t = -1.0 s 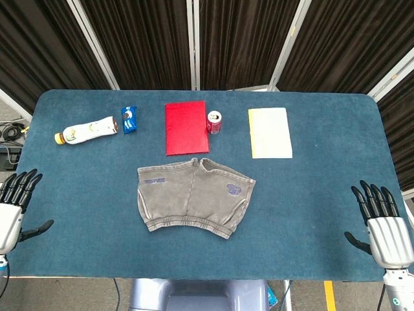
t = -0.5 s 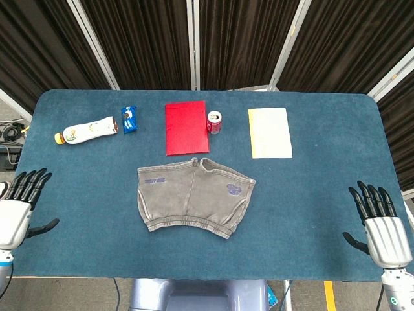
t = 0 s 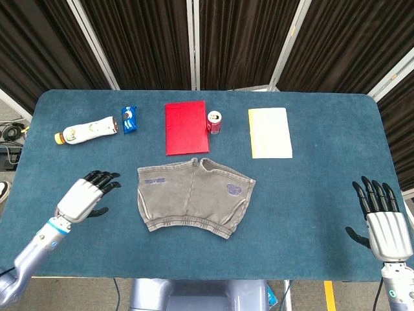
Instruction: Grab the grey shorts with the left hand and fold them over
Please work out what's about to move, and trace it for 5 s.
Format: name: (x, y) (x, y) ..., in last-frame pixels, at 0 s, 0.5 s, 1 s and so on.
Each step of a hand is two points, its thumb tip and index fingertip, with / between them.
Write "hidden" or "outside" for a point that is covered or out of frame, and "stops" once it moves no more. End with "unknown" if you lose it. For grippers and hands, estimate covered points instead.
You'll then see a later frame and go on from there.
grey shorts: (195, 196) (195, 196) (195, 196) (195, 196) (194, 196) (156, 200) (144, 202) (155, 202) (160, 202) stops
left robot hand: (108, 209)/(120, 185) (132, 212)/(148, 192) (146, 211)/(162, 196) (147, 207)/(160, 196) (148, 204)/(154, 200) (105, 203)/(111, 200) (105, 205)/(111, 202) (141, 210)/(147, 209) (163, 217)/(168, 218) (175, 221)/(189, 218) (180, 222)/(206, 212)
right robot hand: (347, 228)/(354, 183) (353, 225)/(361, 180) (354, 225)/(364, 179) (355, 225)/(365, 179) (355, 225)/(365, 179) (354, 227)/(365, 180) (356, 227)/(367, 180) (360, 226)/(373, 179) stops

